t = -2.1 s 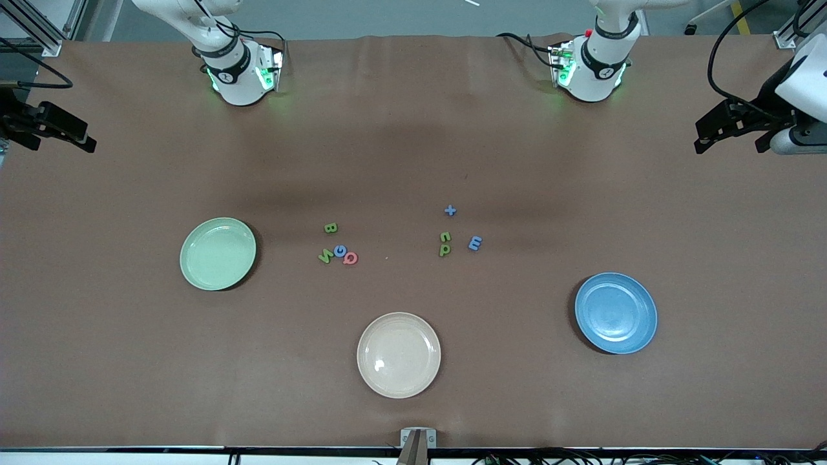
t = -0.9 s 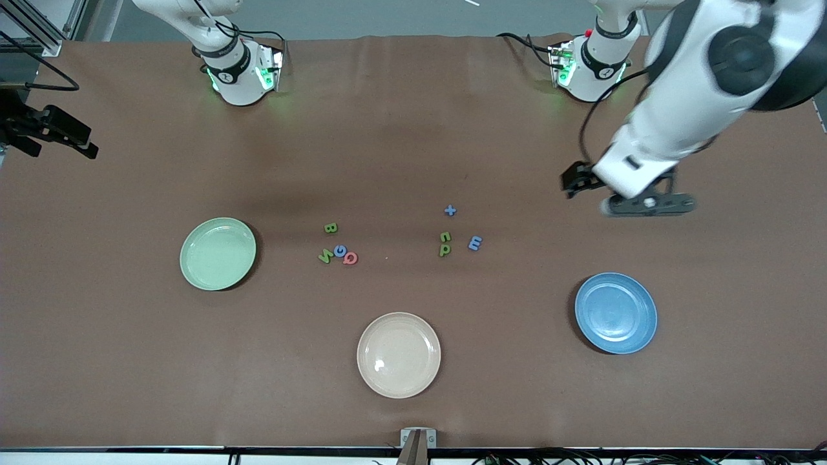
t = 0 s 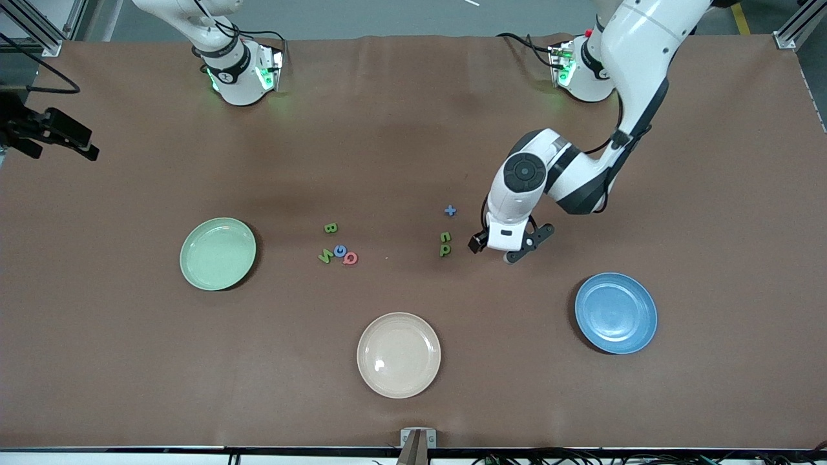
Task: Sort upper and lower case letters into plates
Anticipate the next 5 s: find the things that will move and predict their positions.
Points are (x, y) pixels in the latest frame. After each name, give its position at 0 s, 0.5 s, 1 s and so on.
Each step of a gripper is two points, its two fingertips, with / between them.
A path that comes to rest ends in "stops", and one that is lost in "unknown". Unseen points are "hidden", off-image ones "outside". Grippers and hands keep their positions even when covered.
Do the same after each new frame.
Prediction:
green letter N: (326, 256) (326, 256) (326, 256) (326, 256) (326, 256) (326, 256) (310, 254) (273, 249) (237, 245) (231, 243) (230, 241)
robot's left gripper: (480, 247)/(507, 227) (470, 251)/(487, 226) (466, 254)/(480, 231) (470, 253)/(479, 239) (496, 268)/(503, 256) (592, 285)/(602, 274) (620, 291)/(634, 278) (606, 297)/(627, 278) (501, 271)/(525, 249) (437, 246)/(464, 232) (425, 240)/(450, 236)
robot's right gripper: (43, 155)/(95, 156) (96, 211)/(141, 214) (180, 230)/(214, 248) (259, 246)/(287, 263) (297, 252)/(324, 265) (309, 253)/(331, 264) (315, 253)/(332, 263) (311, 257)/(321, 263) (234, 250)/(246, 254) (217, 244)/(228, 246) (222, 240)/(232, 243)

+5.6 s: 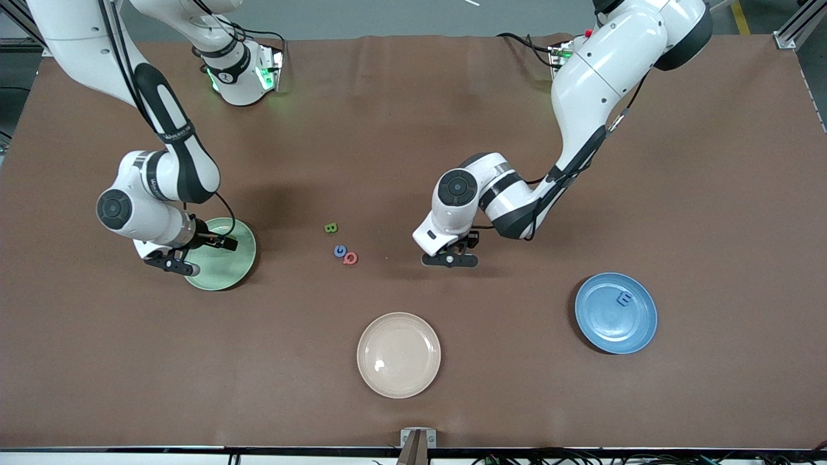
green letter B: (331, 227) (331, 227) (331, 227) (331, 227) (331, 227) (331, 227) hidden hidden (185, 234) (196, 238) hidden
robot's left gripper: (435, 247)/(459, 248) (435, 245)/(457, 246) (443, 250)/(452, 251) (506, 282)/(517, 280) (588, 301)/(598, 299) (595, 301)/(617, 295) (546, 288)/(580, 276) (456, 248)/(487, 234) (430, 236)/(459, 223) (430, 235)/(453, 225) (436, 242)/(454, 234)
robot's right gripper: (208, 239)/(234, 246) (230, 235)/(264, 237) (279, 233)/(313, 233) (306, 229)/(334, 228) (313, 227)/(340, 225) (317, 227)/(340, 226) (323, 228)/(335, 227) (298, 228)/(311, 228) (202, 232)/(214, 229) (189, 245)/(201, 242) (197, 245)/(211, 241)

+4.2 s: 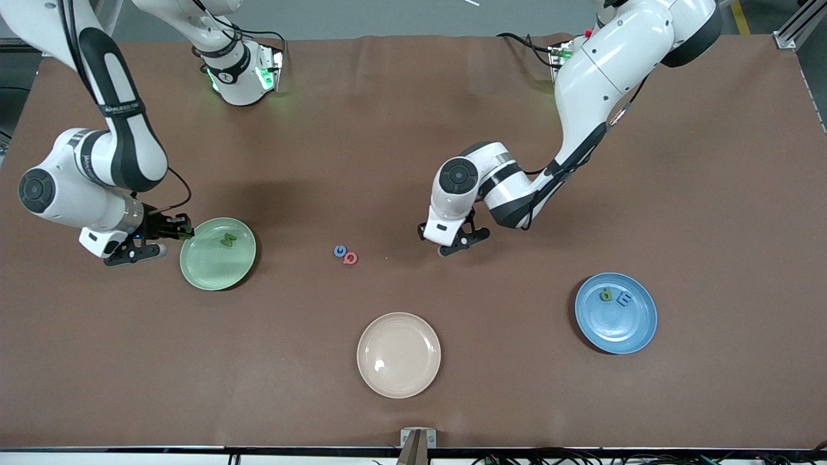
green letter B: (185, 234) (204, 242) hidden hidden (207, 243) (207, 243) (207, 243) (207, 243) (207, 243) (207, 243) hidden
robot's left gripper: (430, 236)/(456, 224) (433, 239)/(454, 229) (437, 241)/(451, 235) (440, 243)/(449, 240) (495, 281)/(504, 277) (566, 296)/(575, 292) (596, 312)/(605, 307) (580, 310)/(605, 298) (530, 284)/(557, 271) (477, 245)/(498, 231) (442, 215)/(460, 201)
robot's right gripper: (179, 236)/(191, 233) (197, 247)/(209, 244) (191, 241)/(213, 236) (238, 236)/(271, 241) (277, 244)/(307, 254) (303, 248)/(331, 261) (317, 244)/(344, 258) (324, 241)/(352, 256) (328, 244)/(350, 255) (333, 248)/(343, 254) (276, 252)/(288, 257)

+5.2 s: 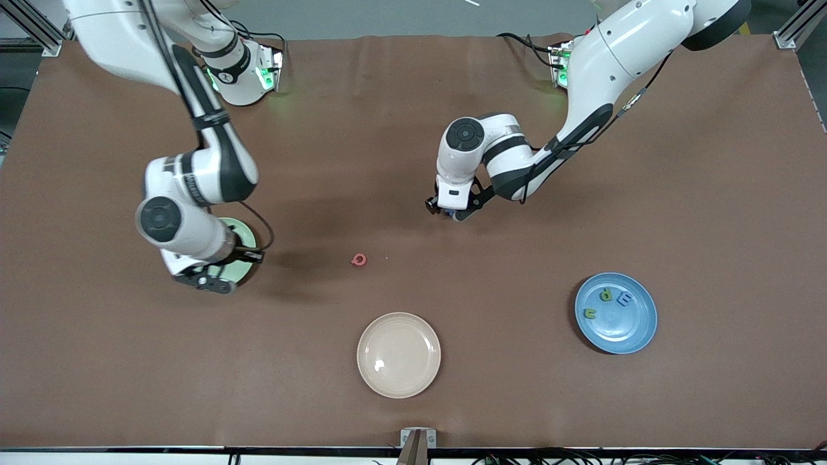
red letter Q: (359, 260) (359, 260) (359, 260) (359, 260) (359, 260) (359, 260) (359, 260) (359, 260) (358, 260) (357, 260) (320, 260)
robot's left gripper: (437, 210)/(454, 196) (439, 212)/(456, 200) (441, 211)/(455, 201) (443, 214)/(456, 204) (445, 213)/(452, 207) (456, 228)/(463, 223) (503, 260)/(511, 255) (578, 283)/(588, 278) (611, 303)/(621, 300) (615, 310)/(625, 306) (607, 311)/(621, 305)
robot's right gripper: (240, 256)/(253, 259) (215, 257)/(228, 259) (226, 258)/(238, 260) (221, 252)/(246, 257) (273, 241)/(304, 257) (331, 236)/(354, 258) (345, 243)/(366, 266) (353, 243)/(369, 260) (354, 246)/(368, 260) stops

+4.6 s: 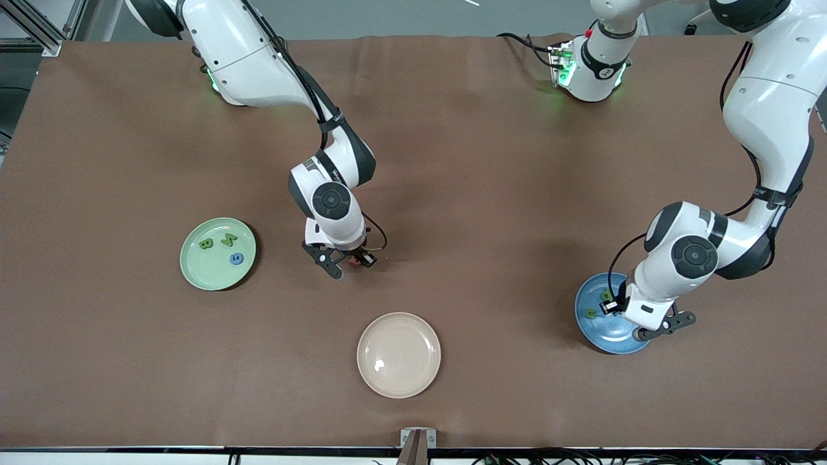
red letter Q: (357, 260) (306, 261) (256, 261) (213, 262) stops
robot's left gripper: (612, 310)/(621, 306) (605, 313)/(624, 305) (585, 301)/(621, 289) (649, 262)/(692, 256) (667, 239)/(713, 234) (658, 232)/(710, 227) (676, 203)/(731, 197) (687, 146)/(741, 140) (692, 124)/(748, 120) (692, 132)/(748, 128) (695, 134)/(751, 130)
robot's right gripper: (353, 249)/(366, 261) (354, 252)/(363, 260) (284, 262)/(296, 268) (207, 260)/(219, 262) (206, 260)/(218, 262) (201, 255)/(227, 259) (162, 246)/(199, 248) (119, 241)/(163, 243) (100, 218)/(146, 220) (84, 216)/(130, 218) (67, 214)/(114, 219)

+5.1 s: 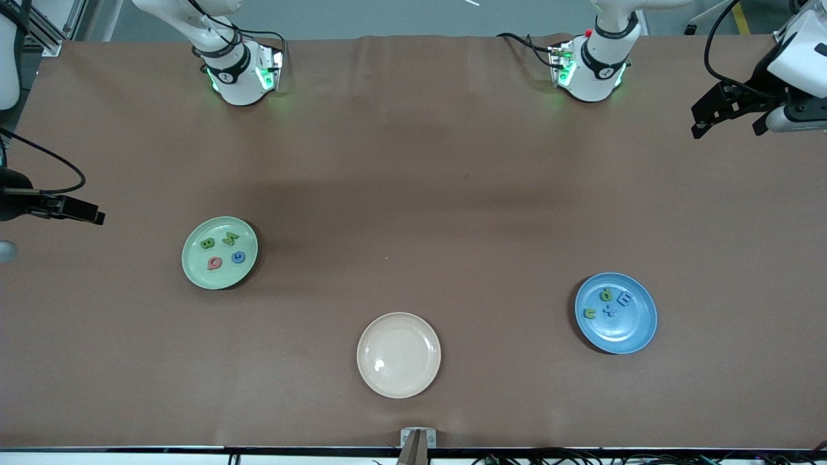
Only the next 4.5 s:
robot's left gripper: (695, 135)/(752, 131) (696, 136)/(752, 132) (697, 138)/(753, 134) (697, 138)/(753, 134) (695, 140)/(752, 136) (693, 157)/(749, 154) (699, 157)/(756, 153) stops
robot's right gripper: (55, 214)/(102, 219) (73, 195)/(118, 199) (50, 187)/(98, 190) (59, 195)/(111, 196) (50, 189)/(99, 191) (51, 176)/(102, 177) (36, 163)/(87, 165) (38, 148)/(89, 150) stops

